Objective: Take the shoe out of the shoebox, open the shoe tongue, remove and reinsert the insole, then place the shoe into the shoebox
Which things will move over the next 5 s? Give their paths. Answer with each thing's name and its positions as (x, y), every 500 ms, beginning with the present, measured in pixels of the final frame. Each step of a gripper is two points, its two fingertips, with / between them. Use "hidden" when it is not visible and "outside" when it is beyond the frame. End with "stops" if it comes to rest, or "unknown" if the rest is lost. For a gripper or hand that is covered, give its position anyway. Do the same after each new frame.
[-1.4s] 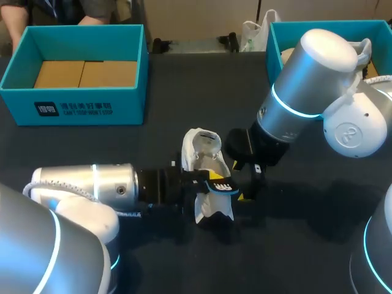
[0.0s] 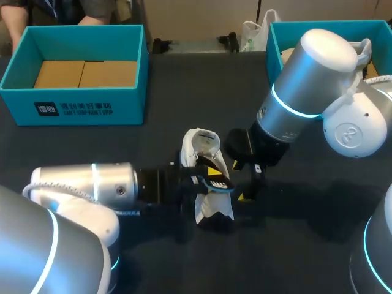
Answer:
robot's left gripper: (220, 176)/(220, 183) (219, 180)/(219, 182) (219, 175)/(219, 177) (221, 171)/(221, 180) (220, 178)/(220, 180) (220, 174)/(220, 176) (220, 171)/(220, 177) (220, 172)/(219, 183) (219, 176)/(219, 179) (222, 172)/(222, 175) (217, 169)/(216, 179)

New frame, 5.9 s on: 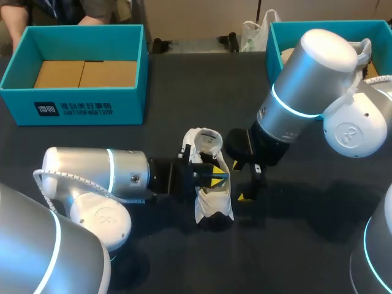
robot's left gripper: (222, 174)/(221, 178) (217, 169)/(214, 183) (209, 173)/(206, 187) (195, 173)/(189, 186) (176, 165)/(167, 174) (159, 161)/(158, 161) (167, 158)/(167, 159) (179, 160)/(179, 160) (188, 157)/(187, 157) (200, 171)/(200, 171) (206, 177)/(205, 177)
robot's right gripper: (242, 200)/(237, 172) (242, 200)/(237, 172) (250, 194)/(245, 167) (280, 184)/(272, 158) (283, 184)/(275, 157) (301, 178)/(293, 152) (303, 179)/(295, 153) (303, 179)/(295, 153) (309, 179)/(301, 152) (317, 177)/(308, 151) (317, 177)/(308, 151)

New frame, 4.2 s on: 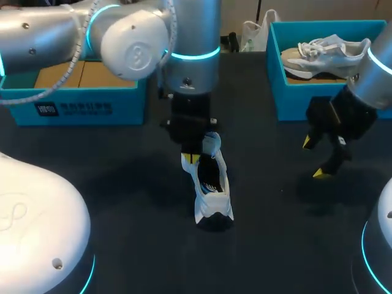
robot's left gripper: (192, 162)/(191, 162) (206, 173)/(205, 173) (205, 177)/(204, 177) (203, 185)/(203, 185) (202, 183)/(202, 183) (205, 180)/(204, 180) (203, 179)/(202, 179) (202, 176)/(201, 176) (204, 187)/(203, 187) (204, 184)/(203, 184) (198, 189)/(198, 189)

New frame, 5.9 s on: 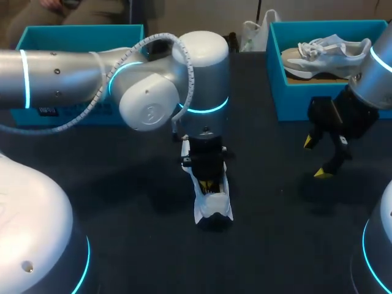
robot's left gripper: (206, 185)/(206, 185) (200, 183)/(199, 183) (197, 187)/(196, 187) (201, 187)/(201, 188) (206, 188)/(206, 188) (213, 200)/(212, 200) (209, 188)/(209, 188) (210, 180)/(210, 180) (216, 178)/(195, 181) (224, 173)/(192, 178) (223, 163)/(191, 168)

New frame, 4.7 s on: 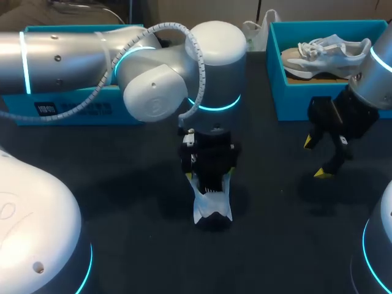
robot's left gripper: (224, 171)/(192, 176) (223, 158)/(191, 163) (215, 132)/(183, 138) (204, 122)/(189, 124) (207, 134)/(196, 134) (206, 151)/(195, 151) (210, 149)/(199, 150) (208, 163)/(201, 163) (207, 176)/(200, 176) (205, 162)/(185, 167) (212, 160)/(177, 171)

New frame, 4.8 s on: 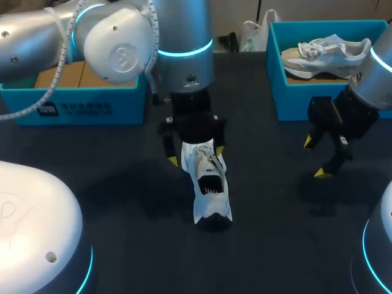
white sneaker: (208, 178) (208, 178) (208, 178) (208, 178) (208, 178) (208, 178) (210, 177) (215, 166) (201, 136) (191, 99) (168, 49)
robot's left gripper: (213, 156)/(178, 164) (210, 160)/(181, 178) (211, 166)/(196, 193) (209, 176)/(210, 207) (211, 186)/(215, 217) (216, 197)/(221, 224) (218, 209)/(221, 223) (218, 211)/(219, 216) (202, 180)/(203, 184) (188, 139)/(189, 143) (163, 76)/(164, 79)

